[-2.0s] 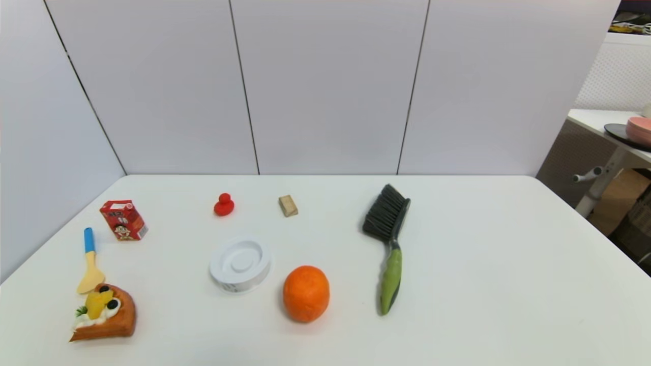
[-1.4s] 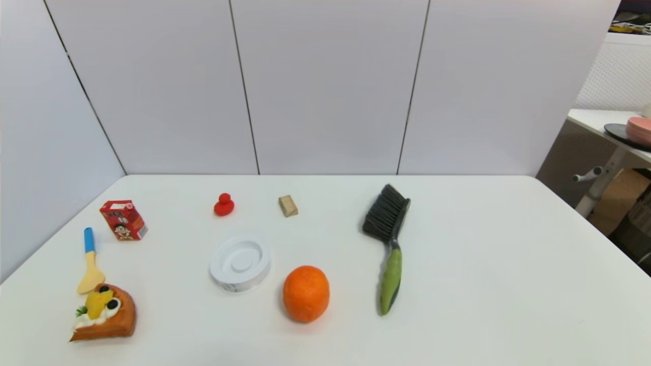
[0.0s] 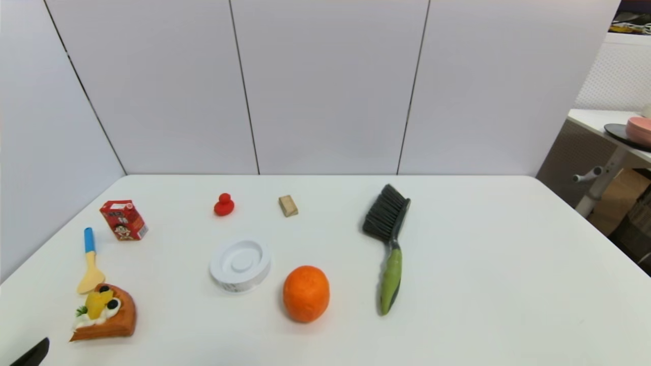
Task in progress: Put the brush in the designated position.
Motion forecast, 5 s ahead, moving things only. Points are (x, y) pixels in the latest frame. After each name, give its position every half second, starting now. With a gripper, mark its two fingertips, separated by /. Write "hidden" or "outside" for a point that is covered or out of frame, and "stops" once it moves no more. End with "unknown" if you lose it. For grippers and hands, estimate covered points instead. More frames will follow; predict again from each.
robot's left gripper: outside/(43, 347) (101, 185)/(155, 238) (259, 163)/(306, 212) (347, 170)/(403, 206) (367, 208)/(425, 239) (365, 230)/(425, 258) (369, 238)/(426, 262) (375, 237)/(430, 259) (379, 228)/(434, 247) (366, 226)/(418, 244) (365, 230)/(415, 248)

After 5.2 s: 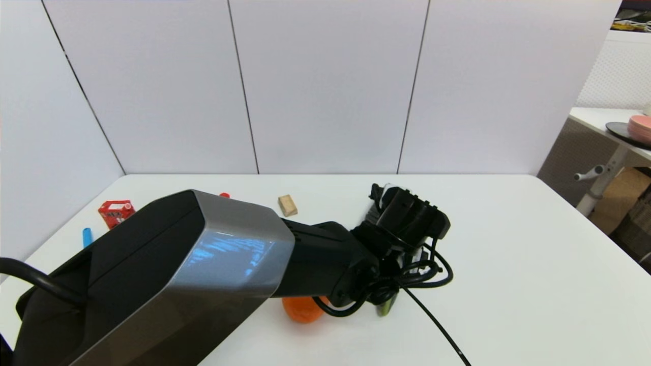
robot's left gripper: (369, 230)/(419, 247) (375, 235)/(426, 252) (375, 237)/(425, 254) (371, 236)/(420, 250) (372, 236)/(422, 251) (374, 235)/(425, 247) (373, 239)/(424, 250) (373, 239)/(423, 251) (379, 241)/(417, 249) (391, 245)/(403, 247) (391, 241)/(403, 244)

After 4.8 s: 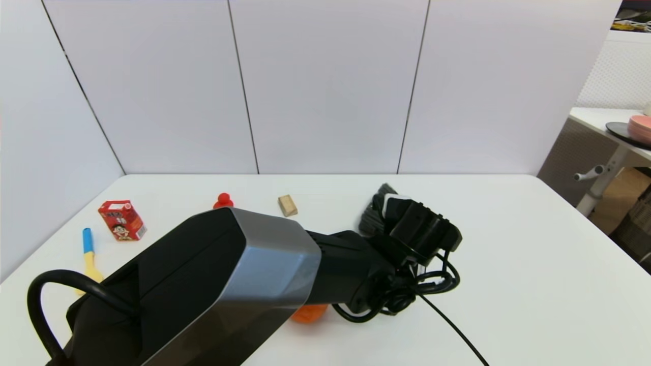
green-handled brush with dark bristles: (384, 244) (375, 231) (352, 201) (288, 170) (222, 151) (192, 142) (191, 146) (204, 160) (213, 169) (216, 173) (220, 178)
robot's left gripper: (391, 244)/(402, 247) (385, 229)/(397, 232) (359, 195)/(372, 199) (281, 157)/(293, 163) (221, 151)/(233, 158) (195, 151)/(204, 157) (191, 153)/(197, 160) (207, 167)/(210, 175) (207, 175)/(208, 183) (209, 177)/(210, 184) (214, 184)/(215, 191)

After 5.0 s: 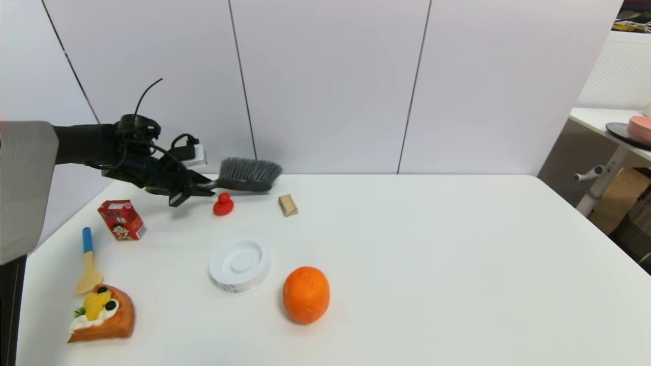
robot's left gripper: (214, 184)/(215, 191) (215, 184)/(216, 191) (216, 186)/(217, 193) (216, 189)/(217, 196) (216, 191)/(216, 198) (215, 180)/(217, 201) (190, 151)/(196, 181) (129, 100)/(145, 137) (41, 78)/(86, 115) (3, 164)/(61, 196) outside/(35, 356)

